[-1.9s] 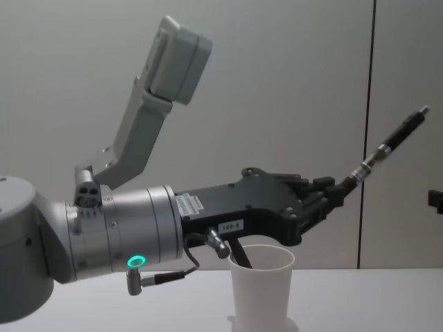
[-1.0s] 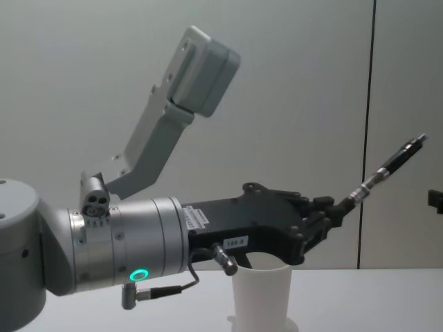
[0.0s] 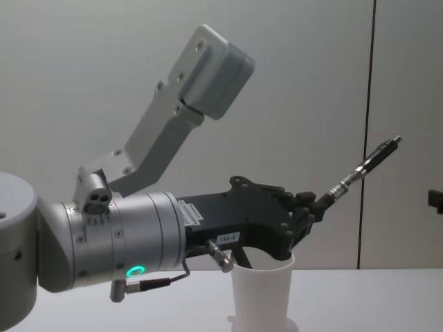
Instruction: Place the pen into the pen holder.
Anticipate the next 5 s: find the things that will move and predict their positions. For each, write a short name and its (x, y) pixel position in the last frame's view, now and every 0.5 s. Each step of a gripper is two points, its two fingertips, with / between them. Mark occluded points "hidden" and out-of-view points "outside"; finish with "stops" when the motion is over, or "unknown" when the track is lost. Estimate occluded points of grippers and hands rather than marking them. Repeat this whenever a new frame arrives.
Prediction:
right gripper: (430, 197)/(439, 206) (431, 197)/(439, 206) (435, 194)/(441, 202) outside outside outside outside (441, 177)/(442, 217) (424, 163)/(441, 208) (401, 154)/(422, 203) (390, 143)/(412, 195)

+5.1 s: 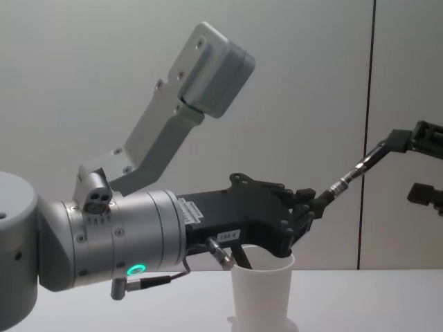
black and silver pen: (345, 182) (345, 182) (345, 182) (345, 182) (345, 182) (345, 182) (345, 182) (345, 181) (344, 175) (345, 167) (346, 158)
left gripper: (312, 194)/(320, 210) (312, 194)/(320, 210) (312, 194)/(320, 210) (312, 194)/(320, 210) (312, 194)/(320, 210) (312, 194)/(320, 210) (312, 194)/(320, 210) (312, 193)/(321, 210) (312, 192)/(323, 209) (309, 192)/(332, 212) (299, 183)/(345, 223)
right gripper: (388, 141)/(410, 193) (376, 140)/(400, 192) (364, 140)/(390, 192) (359, 142)/(386, 192) (354, 143)/(381, 192) (350, 143)/(377, 191) (349, 148)/(370, 185) (353, 151)/(363, 170) (357, 146)/(364, 158) (357, 138)/(365, 150) (357, 127)/(365, 140)

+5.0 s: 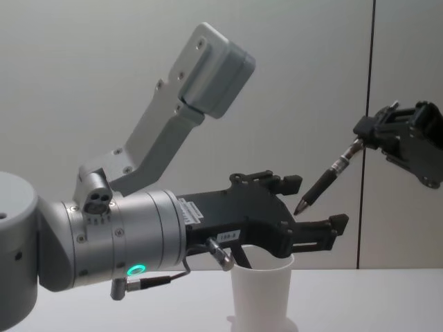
black and silver pen: (346, 158) (362, 147) (358, 137) (344, 141) (324, 154) (306, 170) (292, 191) (280, 218) (258, 260) (255, 270) (255, 270)
right gripper: (357, 127)/(365, 140) (372, 115)/(379, 125) (364, 105)/(371, 114) (347, 111)/(354, 117) (324, 125)/(330, 131) (304, 142)/(310, 147) (288, 160)/(294, 163) (278, 176)/(283, 179) (265, 181)/(280, 185) stops

